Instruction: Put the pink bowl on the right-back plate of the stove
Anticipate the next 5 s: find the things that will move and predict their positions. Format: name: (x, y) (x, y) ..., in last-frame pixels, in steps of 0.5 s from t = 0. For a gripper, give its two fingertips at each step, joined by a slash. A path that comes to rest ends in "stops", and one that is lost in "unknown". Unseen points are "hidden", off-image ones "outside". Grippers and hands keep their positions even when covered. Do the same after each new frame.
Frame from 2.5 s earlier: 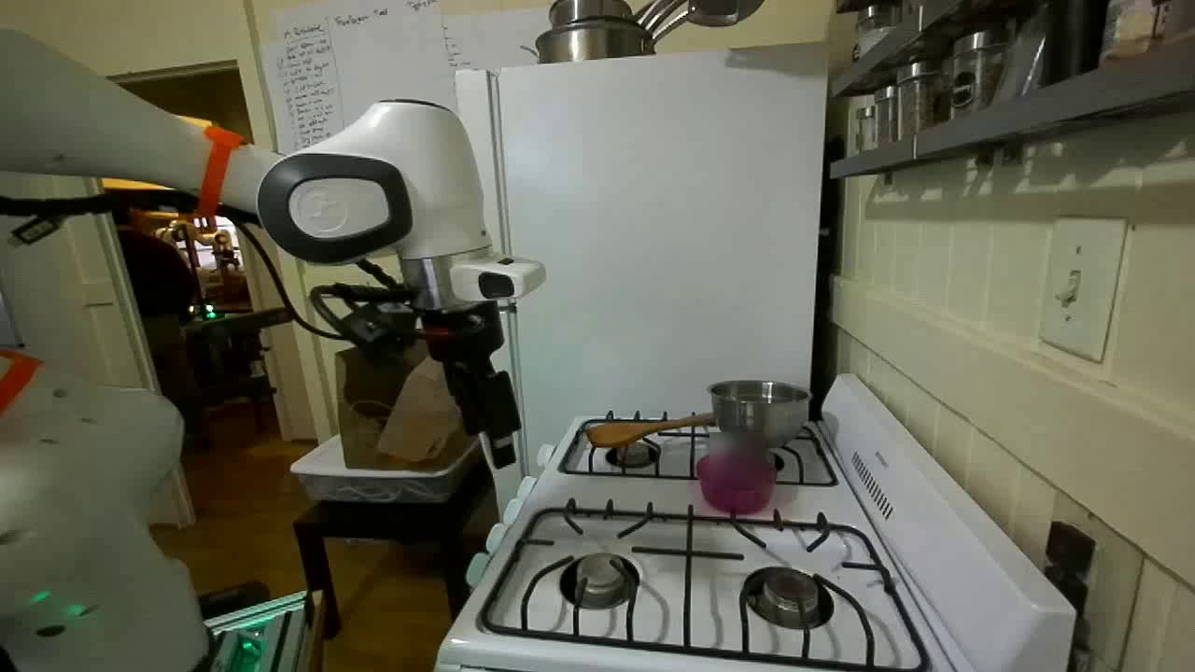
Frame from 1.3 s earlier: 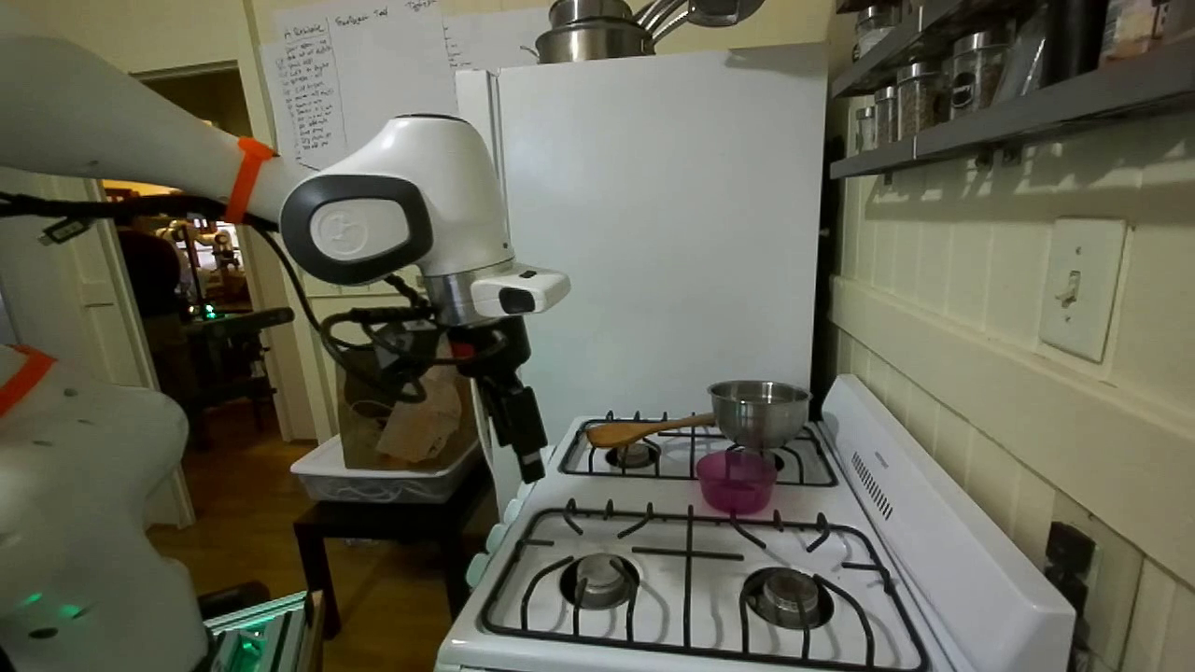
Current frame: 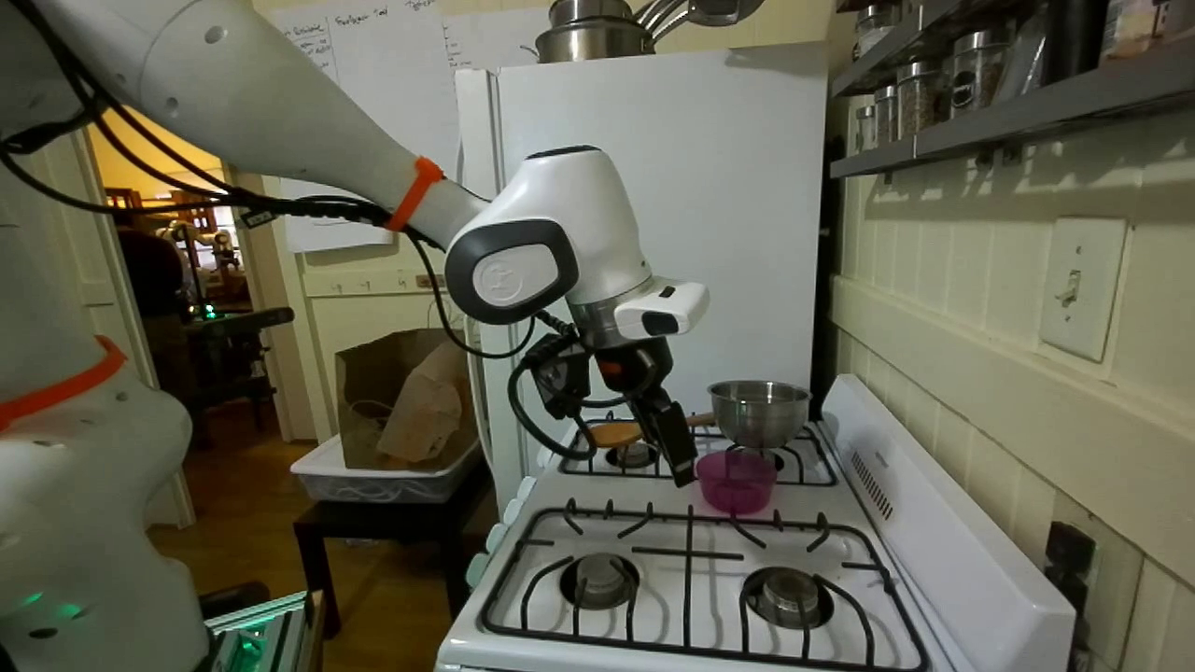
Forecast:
pink bowl: (736, 482) (736, 482) (736, 482) (736, 482) (736, 482) (733, 478) (722, 470) (700, 469) (737, 515) (768, 548) (777, 545)
gripper: (685, 482)/(655, 443) (727, 475)/(693, 437) (757, 470)/(723, 433) (756, 487)/(738, 467) (754, 498)/(742, 485) (752, 503)/(741, 490) (755, 475)/(754, 474) (726, 483)/(725, 482) (742, 561)/(741, 558) (788, 582)/(787, 579) (815, 563)/(814, 560)

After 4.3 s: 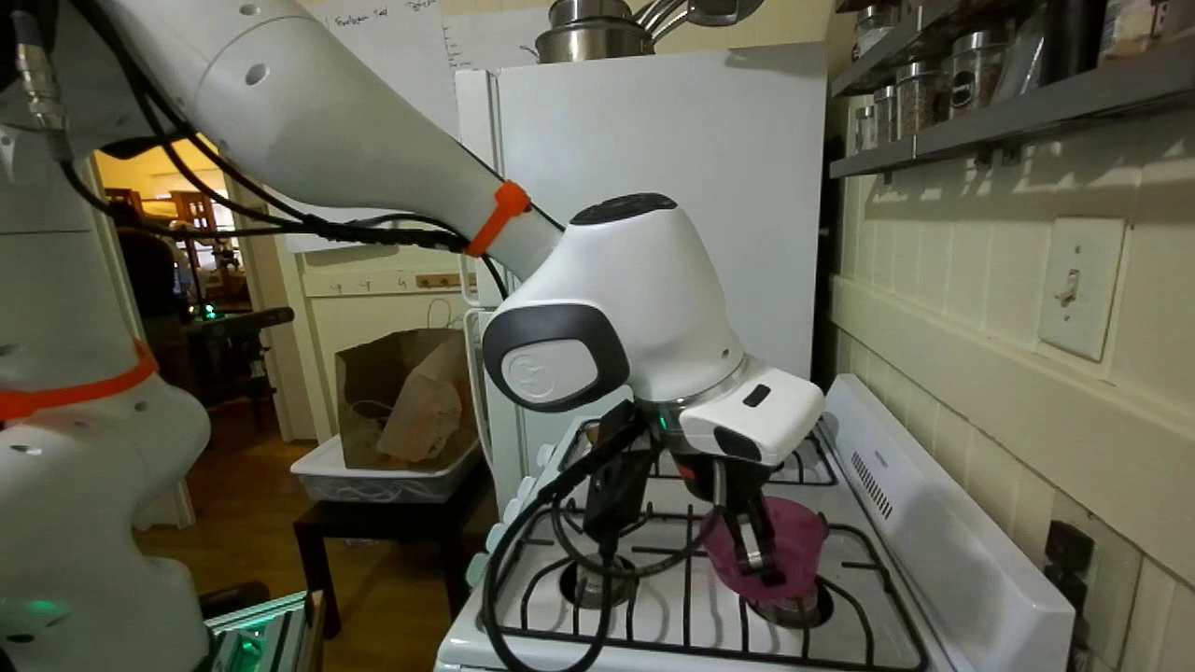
pink bowl: (766, 549) (774, 546) (782, 542) (790, 539) stops
gripper: (773, 582)/(772, 579) (807, 569)/(806, 566) (815, 563)/(814, 561) (808, 568)/(807, 565) (806, 569)/(801, 557) (806, 581)/(782, 530) (782, 569)/(753, 503) (764, 599)/(743, 531) (772, 588)/(753, 522) (791, 598)/(770, 533) (805, 602)/(782, 536)

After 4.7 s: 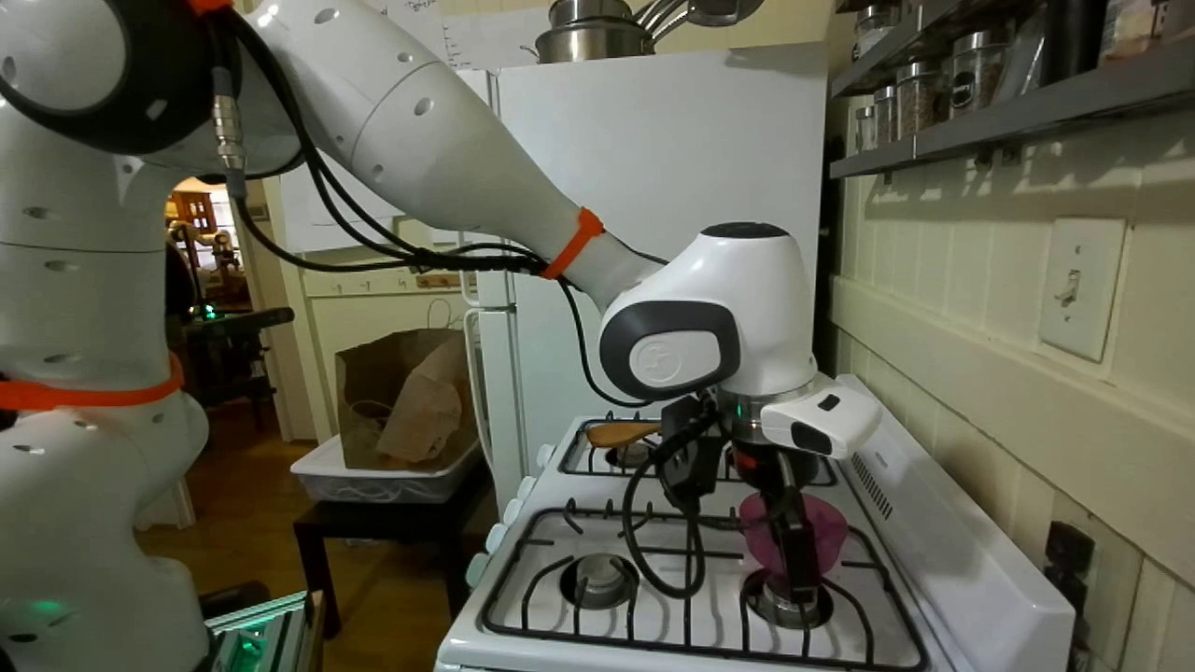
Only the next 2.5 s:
gripper: (802, 599)/(779, 534) (803, 603)/(781, 538) (787, 612)/(768, 546) (765, 613)/(750, 548) (819, 591)/(796, 528) (801, 454)/(767, 415)

